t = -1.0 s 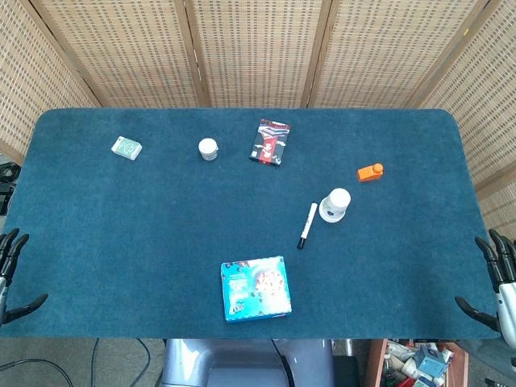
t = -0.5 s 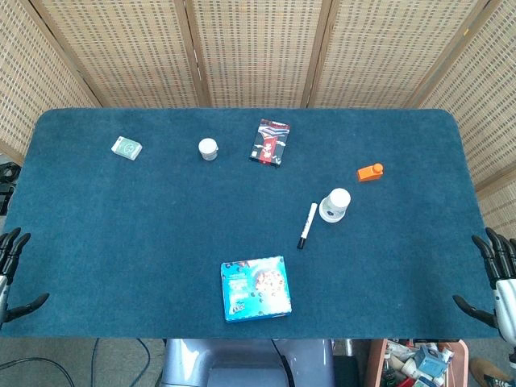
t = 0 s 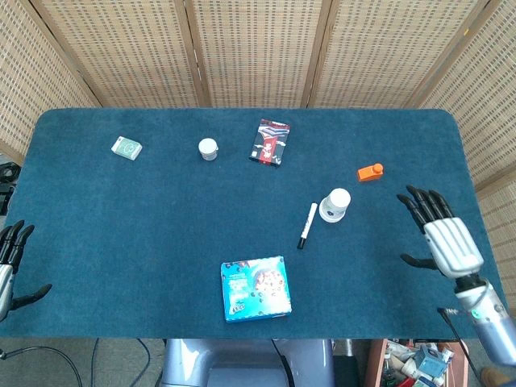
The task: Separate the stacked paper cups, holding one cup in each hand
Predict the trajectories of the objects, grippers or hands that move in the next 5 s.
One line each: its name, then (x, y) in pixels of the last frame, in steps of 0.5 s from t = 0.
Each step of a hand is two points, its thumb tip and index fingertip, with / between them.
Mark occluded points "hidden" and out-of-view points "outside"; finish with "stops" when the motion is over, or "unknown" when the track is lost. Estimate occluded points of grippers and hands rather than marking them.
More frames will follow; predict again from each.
white paper cup with blue flower: (335, 204) (335, 204) (335, 204) (335, 205) (331, 199) (310, 194) (287, 201) (271, 199) (268, 195) (266, 196) (264, 198)
white printed paper cup: (334, 206) (334, 206) (334, 206) (334, 206) (329, 201) (307, 196) (284, 202) (268, 201) (264, 197) (262, 198) (260, 200)
left robot hand: (51, 285)/(33, 227) (48, 278)/(31, 220) (48, 276)/(31, 218) (48, 274)/(31, 217) (53, 268)/(38, 211) (91, 239)/(88, 179) (148, 214)/(156, 158) (198, 204)/(209, 164) (225, 202)/(231, 175) (238, 203)/(242, 184) (239, 206)/(244, 191)
right robot hand: (401, 256)/(397, 196) (356, 222)/(346, 169) (342, 219)/(331, 175) (338, 214)/(335, 185) (334, 207)/(334, 181) (317, 203)/(318, 176) (294, 211)/(293, 182) (279, 208)/(281, 178) (275, 203)/(279, 175) (273, 204)/(277, 176) (272, 206)/(275, 178)

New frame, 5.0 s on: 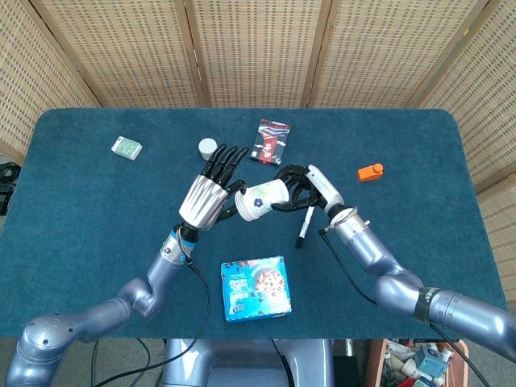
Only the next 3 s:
white paper cup with blue flower: (264, 198) (265, 197) (265, 197) (281, 188) (306, 181) (339, 197) (346, 203)
white printed paper cup: (260, 200) (261, 199) (261, 198) (243, 200) (189, 186) (161, 213) (136, 214)
left robot hand: (239, 206)/(244, 191) (239, 205)/(244, 191) (239, 205)/(244, 192) (223, 204)/(227, 191) (170, 193)/(174, 181) (151, 208)/(155, 199) (142, 209)/(154, 173)
right robot hand: (272, 206)/(275, 178) (274, 205)/(277, 177) (274, 205)/(277, 177) (287, 194)/(291, 170) (312, 189)/(317, 164) (344, 207)/(344, 182) (361, 215)/(356, 171)

